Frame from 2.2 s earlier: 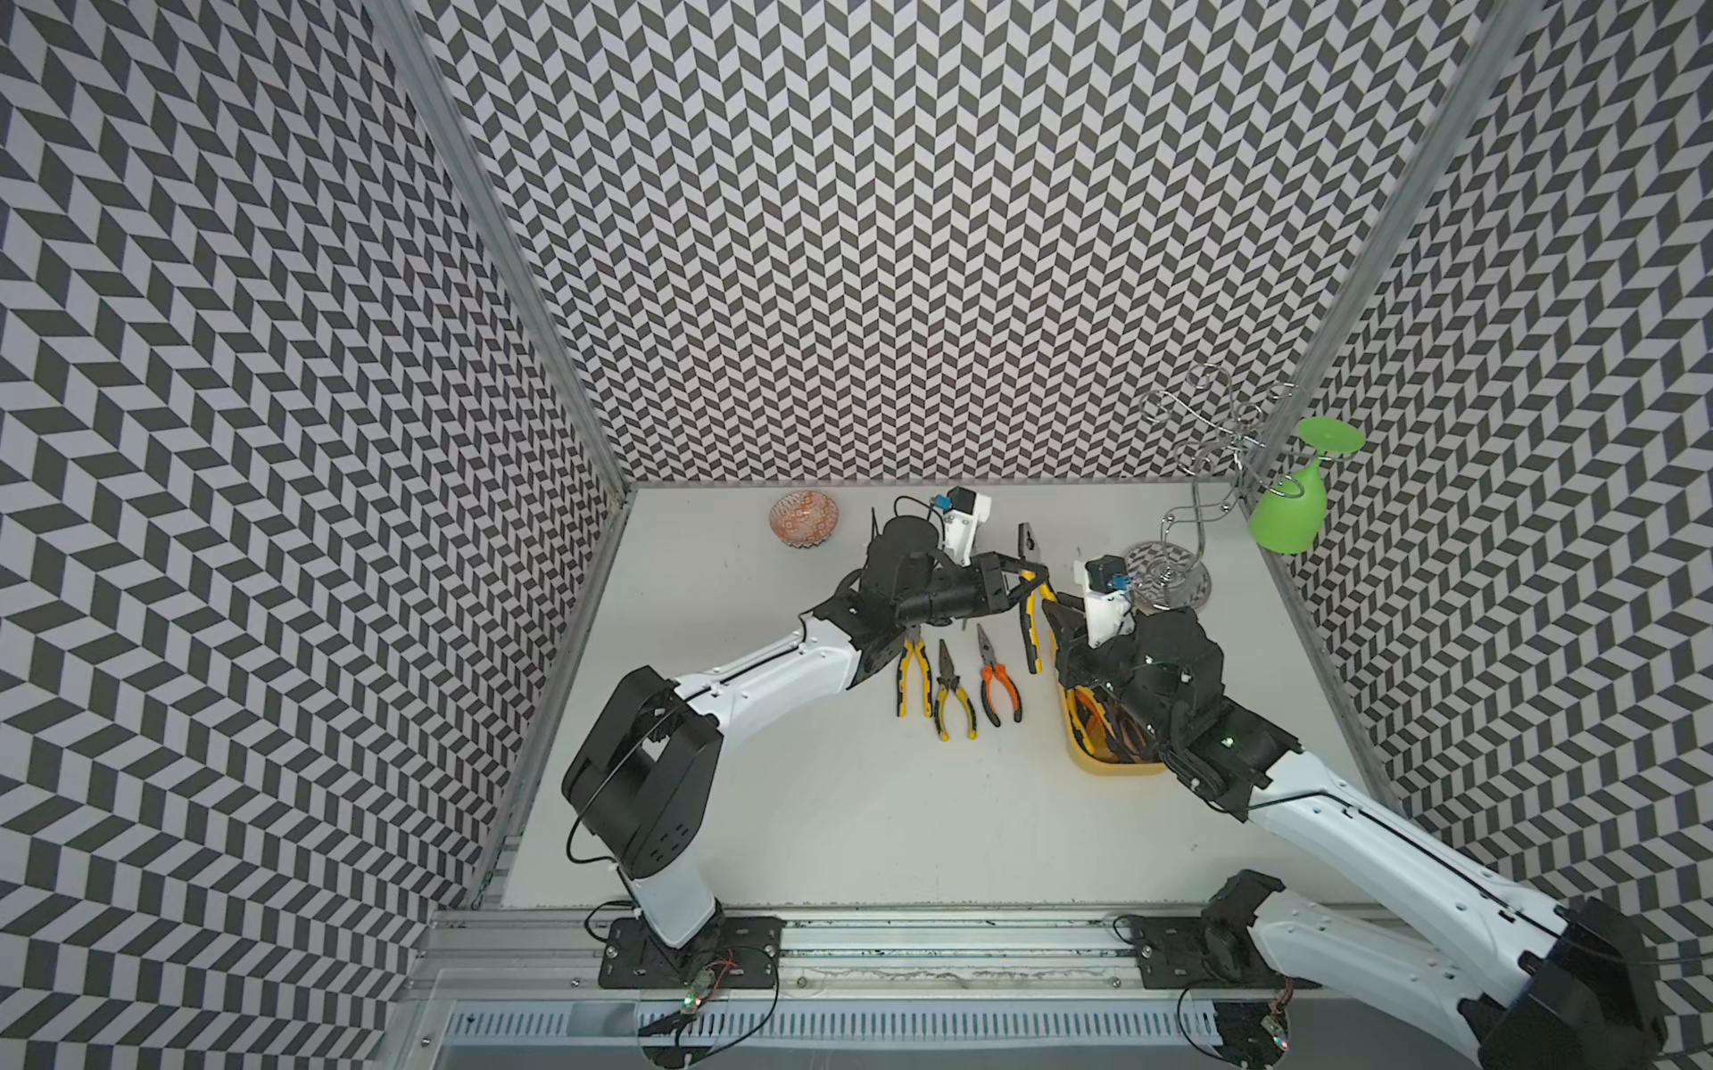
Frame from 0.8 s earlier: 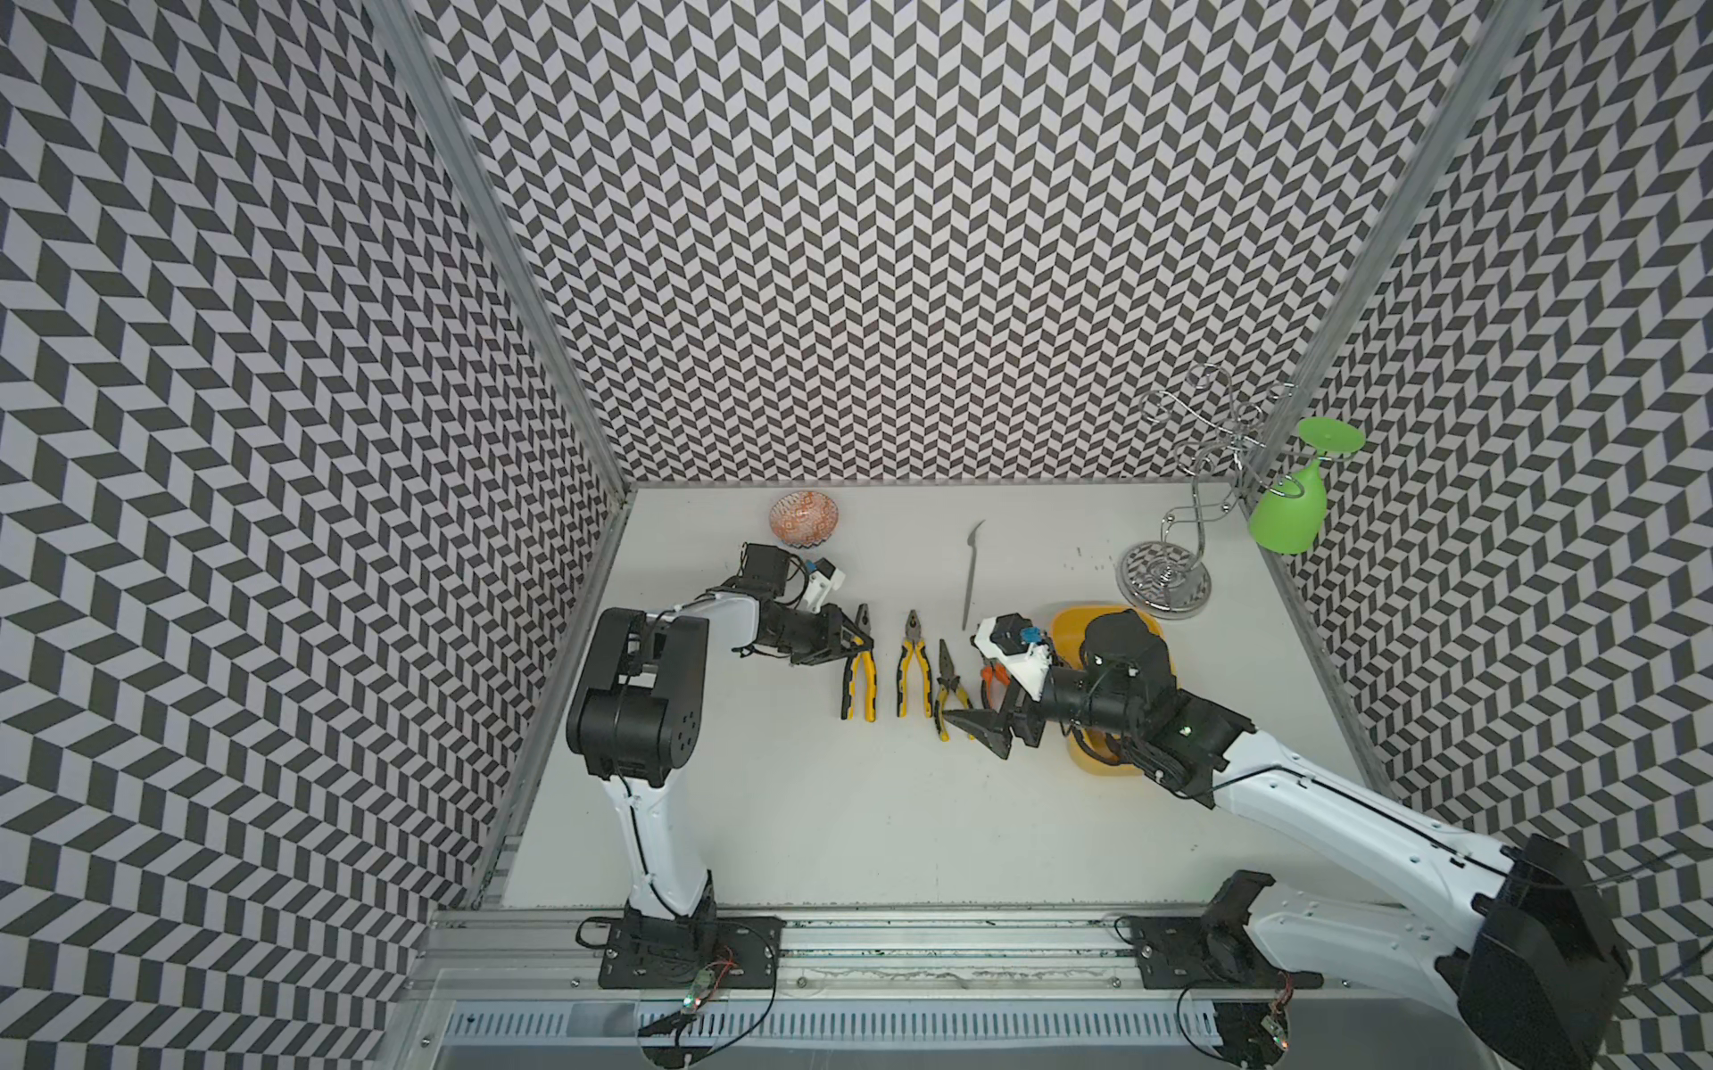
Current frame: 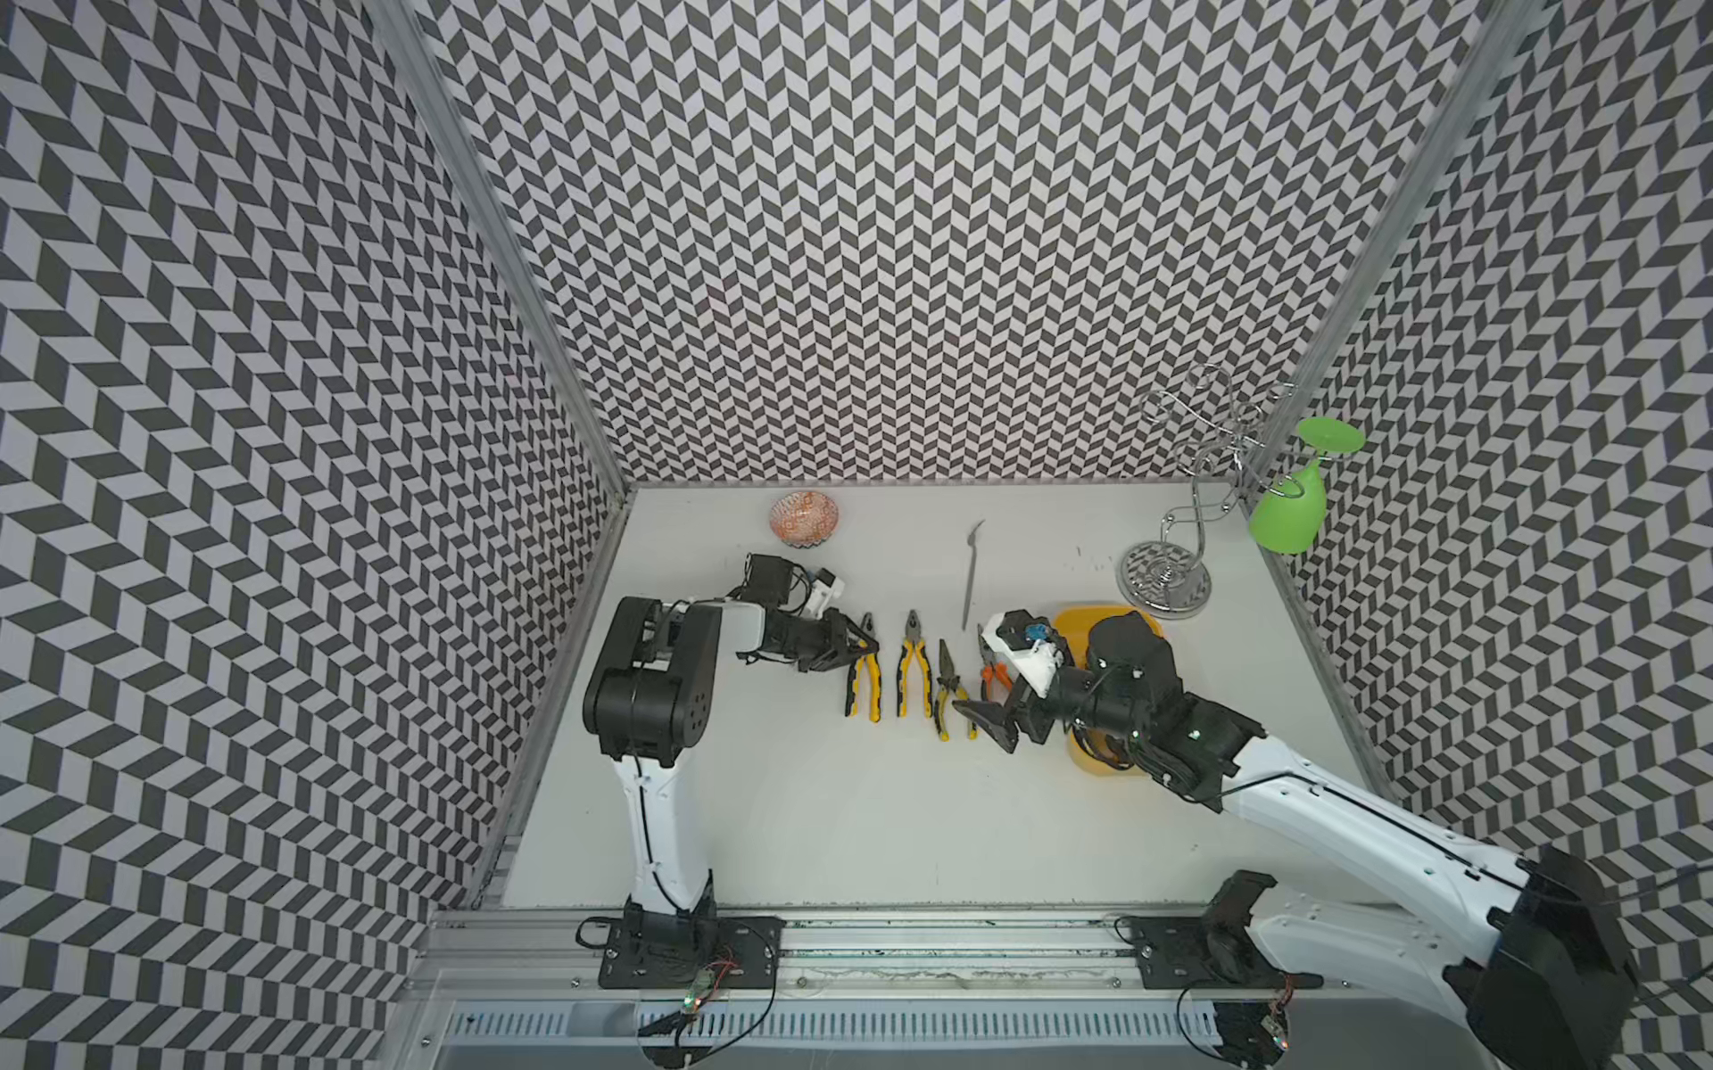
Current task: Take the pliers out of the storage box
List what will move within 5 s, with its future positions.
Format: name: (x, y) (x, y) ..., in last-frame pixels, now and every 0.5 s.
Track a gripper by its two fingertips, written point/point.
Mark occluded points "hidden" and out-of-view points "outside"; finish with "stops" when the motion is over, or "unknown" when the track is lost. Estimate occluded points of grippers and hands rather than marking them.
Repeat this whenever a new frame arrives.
yellow and black pliers: hidden hidden hidden (1087, 706) (1087, 706) (1087, 706) (1086, 699) (1073, 662) (1052, 617) (1041, 602) (1041, 597)
robot's left gripper: (869, 654)/(879, 648) (863, 652)/(886, 639) (844, 648)/(886, 635) (861, 574)/(910, 605) (891, 583)/(930, 641) (904, 594)/(937, 655) (907, 598)/(938, 659) (912, 575)/(951, 617) (961, 570)/(997, 578) (1032, 568)/(1049, 569) (1051, 573)/(1059, 573)
robot's right gripper: (954, 704)/(989, 639) (982, 661)/(1033, 612) (1058, 603)/(1120, 593) (1078, 657)/(1129, 652) (1075, 693)/(1111, 689) (1076, 701)/(1100, 699) (1089, 696)/(1101, 694) (1089, 658)/(1100, 657) (1057, 616)/(1066, 615) (1048, 610)/(1056, 608) (1048, 607)/(1056, 605)

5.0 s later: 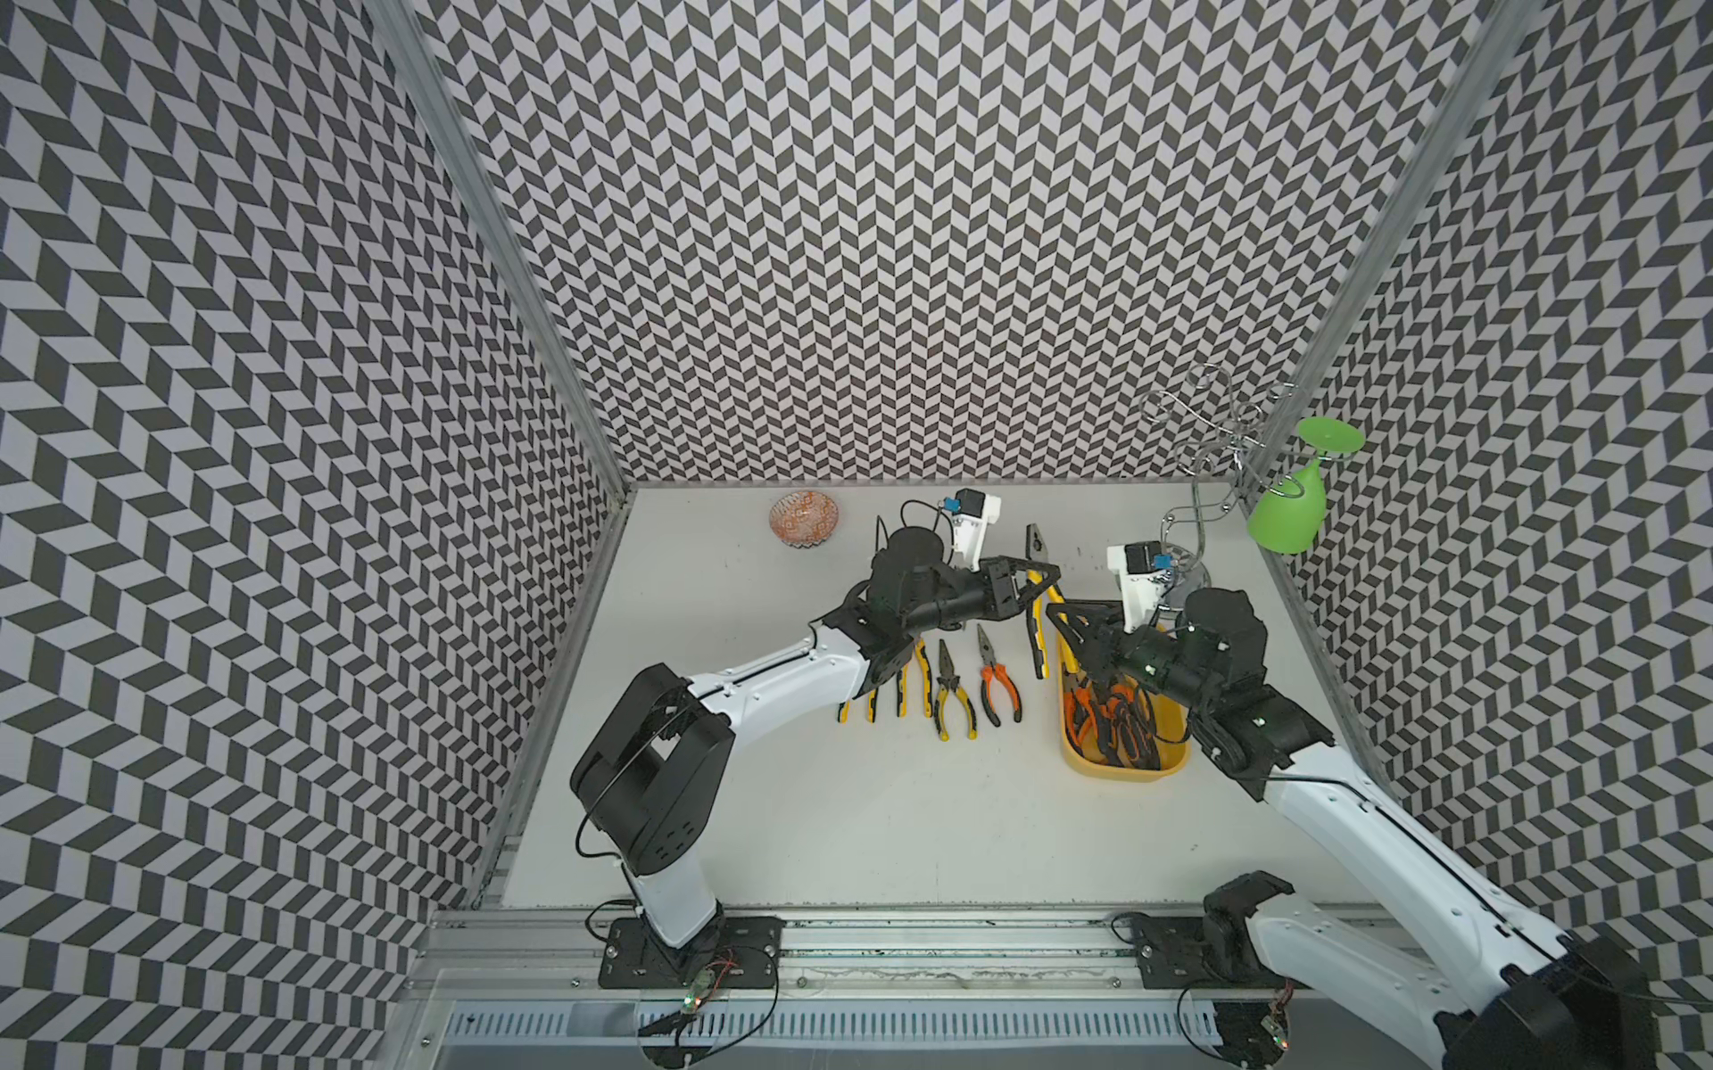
yellow and black pliers: (1041, 597) (1002, 604) (897, 623) (808, 650) (801, 671) stops
robot's left gripper: (1052, 573)/(1059, 573) (1033, 587)/(1041, 588) (912, 600)/(919, 602) (807, 627)/(814, 627) (809, 650)/(817, 647) (815, 642)/(822, 639) (806, 638)/(834, 625) (780, 635)/(826, 624) (851, 585)/(896, 617) (919, 597)/(943, 662) (923, 604)/(944, 671)
robot's right gripper: (1048, 607)/(1056, 605) (1031, 613)/(1065, 594) (968, 659)/(1007, 603) (916, 684)/(947, 615) (909, 690)/(939, 625) (914, 696)/(946, 632) (924, 685)/(963, 625) (989, 614)/(1050, 584) (1083, 623)/(1146, 625) (1084, 693)/(1119, 696) (1087, 719)/(1106, 720)

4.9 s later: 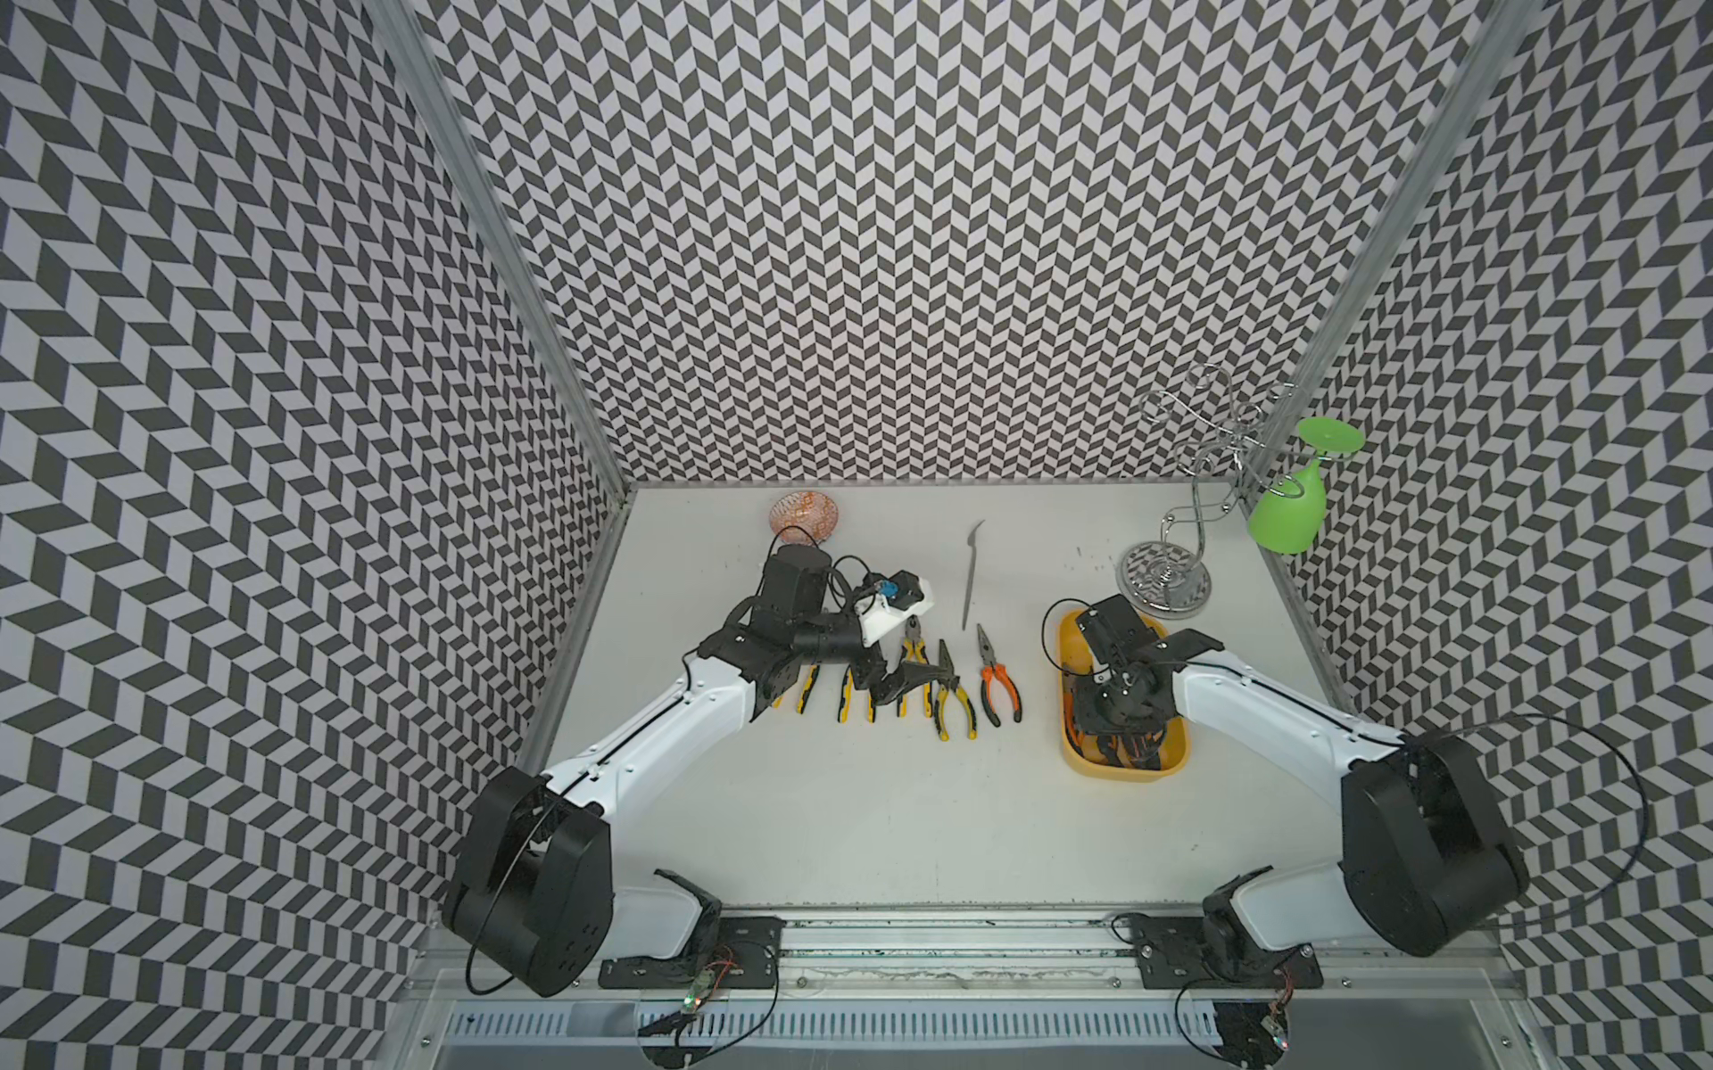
orange combination pliers: (1087, 712) (1077, 675) (1067, 638) (1057, 602) (1051, 595) (1046, 591) (1038, 603) (993, 646) (939, 730) (942, 791) (951, 813)
robot's left gripper: (923, 605)/(944, 671) (927, 608)/(945, 676) (927, 587)/(960, 631) (998, 595)/(1025, 605) (1043, 577)/(1059, 579) (1065, 580)/(1073, 580) (1061, 592)/(1067, 592) (1014, 622)/(1020, 623) (951, 719)/(959, 719) (957, 792)/(966, 790) (956, 802)/(973, 799)
robot's right gripper: (1083, 719)/(1106, 720) (1100, 709)/(1111, 710) (1095, 651)/(1106, 651) (1070, 620)/(1079, 620) (1060, 607)/(1069, 606) (1053, 610)/(1062, 608) (1045, 617)/(1072, 607) (1022, 642)/(1069, 606) (986, 693)/(1025, 637) (994, 736)/(1028, 671) (1000, 746)/(1032, 678)

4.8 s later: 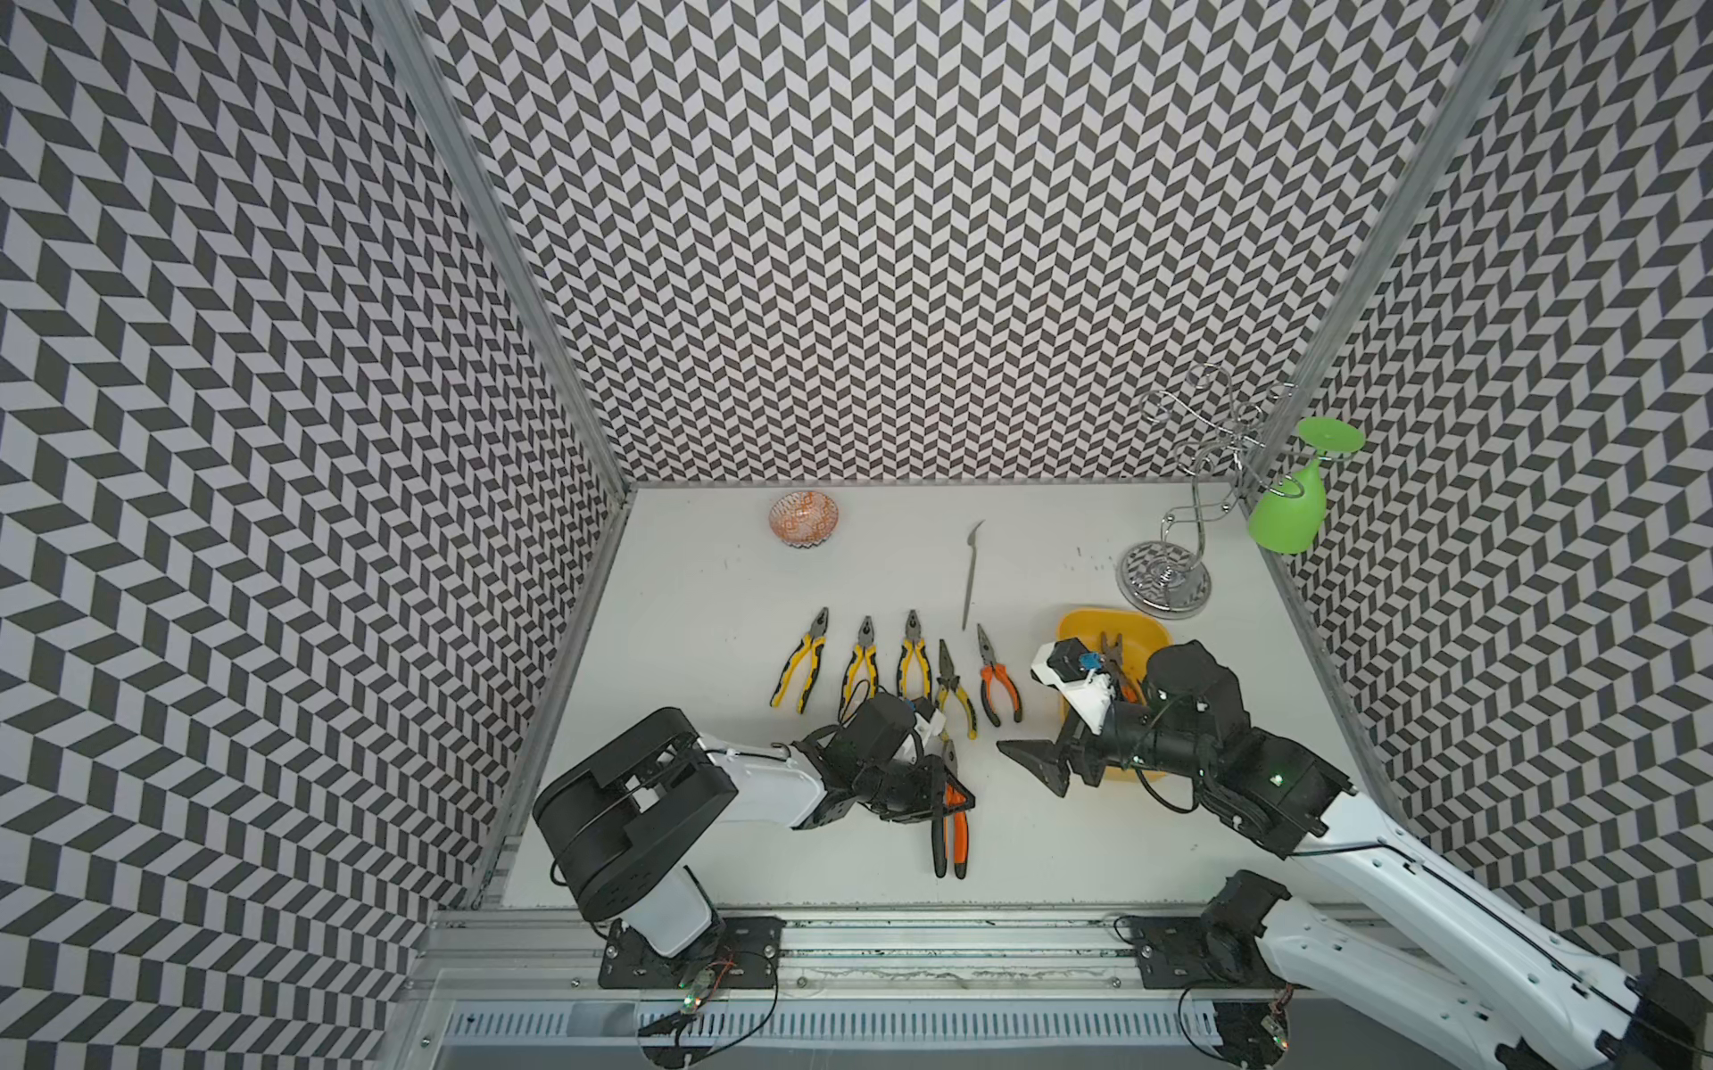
black and orange long-nose pliers: hidden hidden hidden (1124, 714) (1124, 714) (1124, 714) (1116, 708) (1090, 675) (1055, 629) (1052, 629) (1042, 637)
robot's left gripper: (962, 805)/(972, 802) (953, 795)/(983, 789) (921, 777)/(976, 779) (941, 717)/(982, 770) (973, 691)/(996, 769) (970, 685)/(992, 763) (962, 673)/(988, 748) (931, 621)/(977, 664) (992, 604)/(1016, 613) (1042, 619)/(1049, 620) (1056, 621)/(1061, 622)
robot's right gripper: (999, 745)/(1031, 678) (1002, 742)/(1037, 674) (1029, 680)/(1089, 639) (1085, 640)/(1148, 643) (1097, 697)/(1138, 699) (1112, 721)/(1136, 722) (1117, 721)/(1130, 721) (1100, 674)/(1112, 673) (1062, 646)/(1071, 642) (1048, 646)/(1056, 641) (1036, 654)/(1044, 648)

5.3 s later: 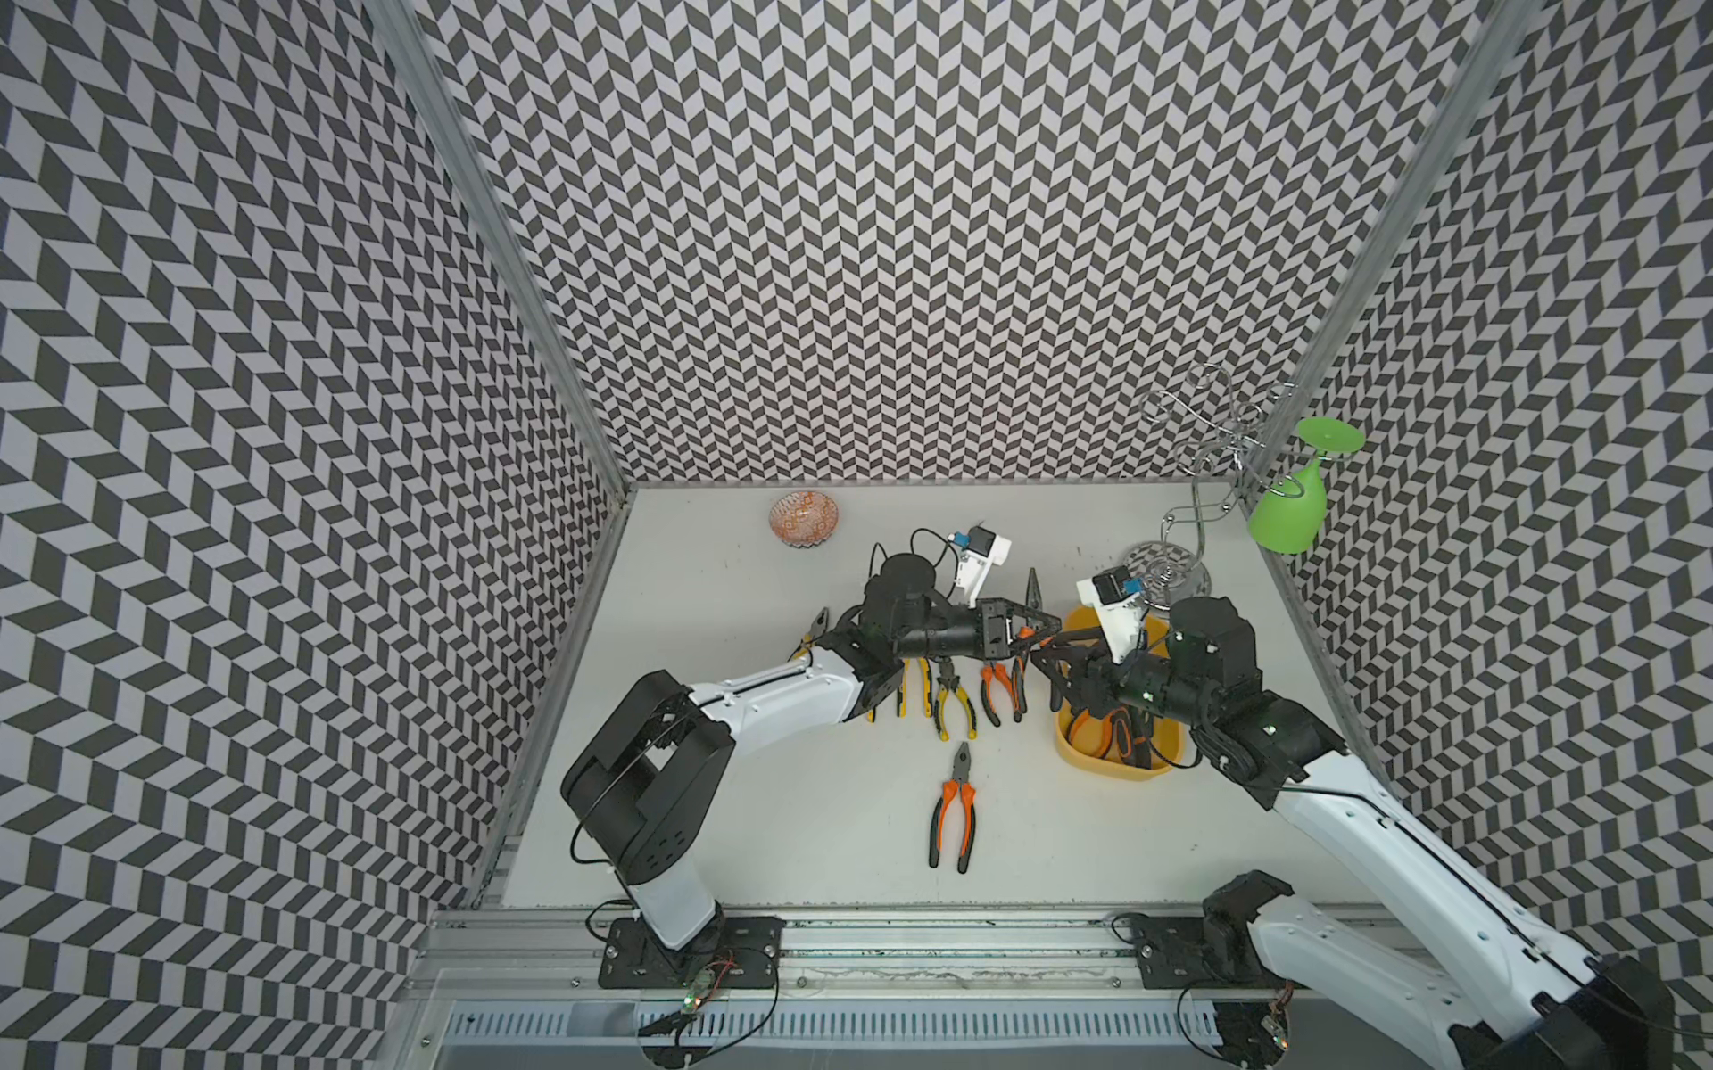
black and orange long-nose pliers: (1036, 642) (971, 701) (907, 781) (894, 800) stops
black and orange cutting pliers: (1135, 722) (1135, 722) hidden hidden hidden hidden hidden (1135, 722) (1135, 722) (1129, 710) (1112, 674)
robot's left gripper: (1054, 624)/(1060, 625) (991, 696)/(997, 697) (922, 770)/(928, 770) (906, 795)/(914, 793) (906, 789)/(916, 787) (896, 775)/(929, 770) (889, 743)/(934, 756) (924, 643)/(960, 705) (932, 639)/(961, 710) (932, 639)/(961, 709) (938, 625)/(979, 670)
robot's right gripper: (1032, 655)/(1053, 640) (1010, 696)/(1052, 644) (989, 747)/(1018, 676) (974, 768)/(996, 692) (980, 823)/(983, 739) (980, 800)/(994, 719) (1010, 675)/(1066, 635) (1091, 652)/(1140, 659) (1110, 709)/(1133, 716) (1117, 715)/(1127, 719) (1103, 673)/(1113, 674)

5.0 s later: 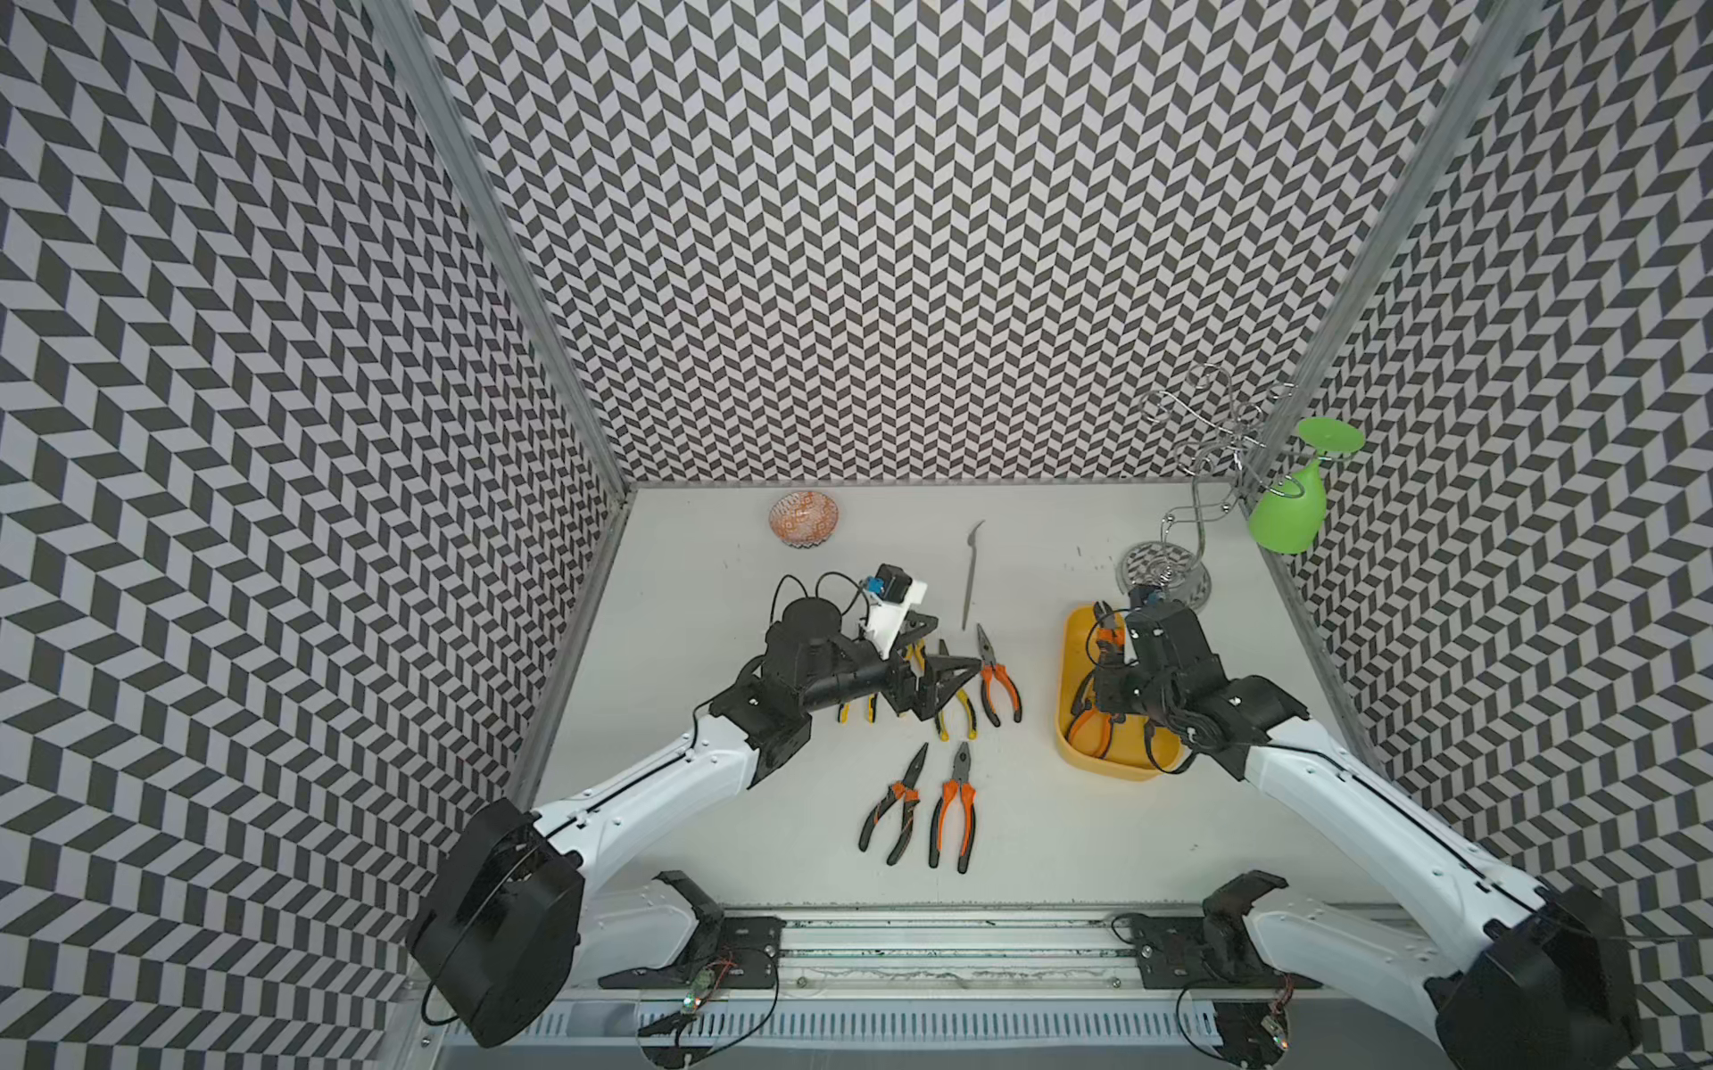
black and orange cutting pliers: (1111, 671) (1083, 619) (1068, 613) (1060, 616) (1024, 635) (947, 677) (874, 727) (844, 744) (848, 755) (838, 768) (838, 765)
robot's left gripper: (938, 623)/(980, 665) (983, 589)/(1010, 594) (1052, 594)/(1065, 595) (1064, 594)/(1071, 594) (1046, 607)/(1053, 609) (955, 646)/(960, 651) (883, 714)/(889, 719) (857, 724)/(863, 730) (865, 733)/(871, 735) (847, 743)/(859, 744) (831, 729)/(869, 737)
robot's right gripper: (1101, 669)/(1111, 670) (1073, 638)/(1083, 635) (1055, 636)/(1066, 632) (1052, 637)/(1063, 633) (1025, 661)/(1078, 630) (981, 711)/(1022, 660) (962, 741)/(995, 680) (961, 753)/(990, 686) (961, 753)/(990, 685) (963, 747)/(994, 680) (969, 732)/(1004, 668)

